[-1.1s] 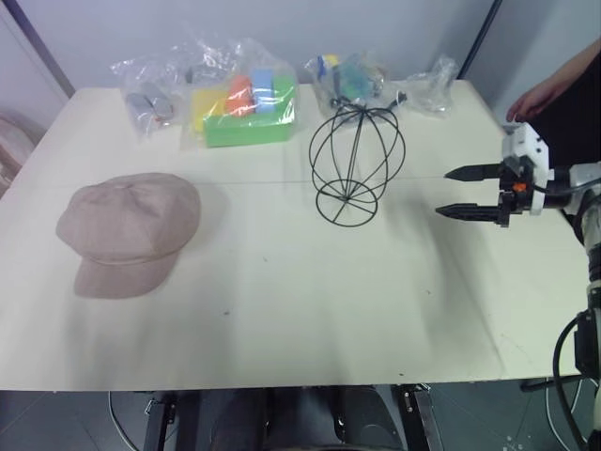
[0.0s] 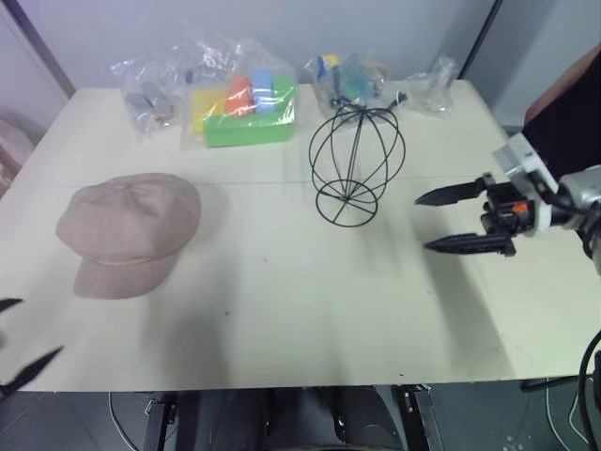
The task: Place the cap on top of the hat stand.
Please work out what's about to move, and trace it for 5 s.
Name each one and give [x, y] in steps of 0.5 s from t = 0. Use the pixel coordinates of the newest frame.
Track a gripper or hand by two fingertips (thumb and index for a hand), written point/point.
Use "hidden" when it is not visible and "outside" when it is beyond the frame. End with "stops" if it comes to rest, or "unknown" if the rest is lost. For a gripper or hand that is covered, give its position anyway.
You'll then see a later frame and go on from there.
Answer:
beige cap: [129, 232] [141, 227] [152, 222] [228, 194] [336, 174] [374, 164] [369, 164] [362, 162] [357, 159] [366, 153] [372, 155]
left gripper: [23, 300]/[64, 346] [87, 281]/[104, 310] [130, 245]/[132, 253] [200, 212]/[201, 219] [299, 189]/[298, 197] [321, 174]/[326, 214] [245, 193]/[263, 235] [238, 191]/[248, 232] [236, 182]/[247, 224] [228, 180]/[243, 220] [224, 179]/[239, 218]
right gripper: [414, 201]/[423, 245] [407, 203]/[414, 250] [408, 195]/[411, 243] [448, 172]/[436, 218] [488, 162]/[461, 206] [475, 177]/[439, 218] [406, 204]/[378, 249] [338, 183]/[318, 220] [322, 200]/[324, 214] [360, 192]/[366, 209] [379, 194]/[383, 218]
human hand: [531, 120]/[524, 123] [541, 127]/[533, 131] [551, 133]/[542, 137] [557, 133]/[548, 137] [551, 141]/[542, 142] [542, 142]/[534, 141] [537, 144]/[529, 142] [528, 142]/[521, 141] [525, 144]/[518, 144] stops

